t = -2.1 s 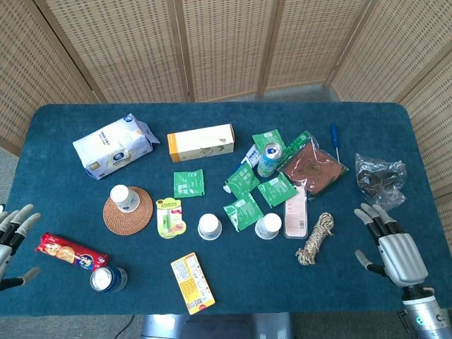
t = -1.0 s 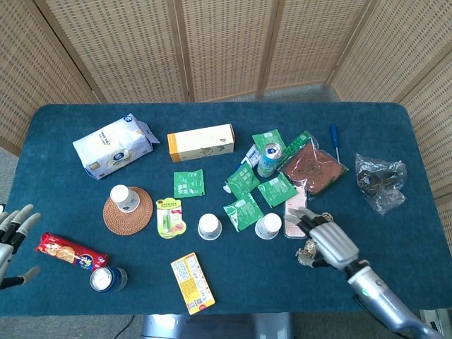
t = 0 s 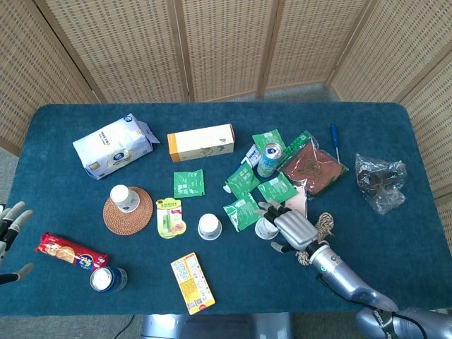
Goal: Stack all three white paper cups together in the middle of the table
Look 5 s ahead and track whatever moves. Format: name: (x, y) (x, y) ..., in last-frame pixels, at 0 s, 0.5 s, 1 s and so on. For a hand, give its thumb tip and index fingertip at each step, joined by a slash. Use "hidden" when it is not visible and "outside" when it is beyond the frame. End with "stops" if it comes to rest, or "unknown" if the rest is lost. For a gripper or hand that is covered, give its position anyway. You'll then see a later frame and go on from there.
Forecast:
white paper cup: (268, 226) (269, 227) (268, 229) (251, 224) (216, 227) (209, 226) stops
right robot hand: (272, 244)/(255, 211) (271, 241)/(259, 218) (270, 239)/(259, 222) (254, 234)/(242, 216) (219, 236)/(205, 219) (211, 234)/(197, 217) (212, 230)/(196, 212) (212, 231)/(193, 209) (212, 232)/(192, 211) (210, 236)/(190, 216) (209, 238)/(185, 214)

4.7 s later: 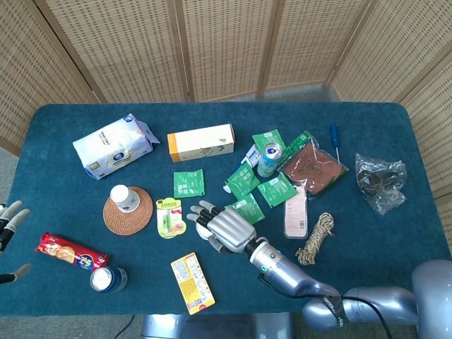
left robot hand: (30, 265)/(28, 210) (30, 265)/(28, 210) (30, 265)/(28, 211) (33, 267)/(32, 213) (33, 266)/(32, 213) (33, 266)/(32, 213) (36, 264)/(36, 210) (45, 255)/(47, 202) (61, 242)/(68, 190) (89, 226)/(99, 178) (113, 216)/(124, 171)
right robot hand: (210, 238)/(188, 216) (208, 237)/(184, 213) (222, 234)/(198, 210) (238, 236)/(218, 214) (236, 240)/(217, 221) (236, 236)/(216, 213) (263, 226)/(248, 194) (315, 220)/(309, 180) (354, 225)/(358, 183) (371, 233)/(379, 189) (371, 235)/(379, 192)

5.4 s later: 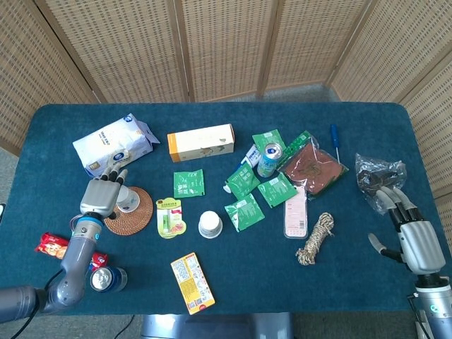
white paper cup: (125, 198) (125, 199) (126, 198) (128, 197) (136, 196) (151, 199) (177, 208) (200, 216) (207, 218) (209, 221) (210, 222)
left robot hand: (116, 215)/(126, 171) (118, 212)/(124, 180) (120, 208)/(124, 179) (122, 207)/(125, 178) (128, 205)/(131, 178) (142, 208)/(146, 180) (168, 218)/(173, 188) (191, 225)/(198, 196) (198, 227)/(207, 199) (197, 228)/(208, 196) (171, 225)/(183, 185)

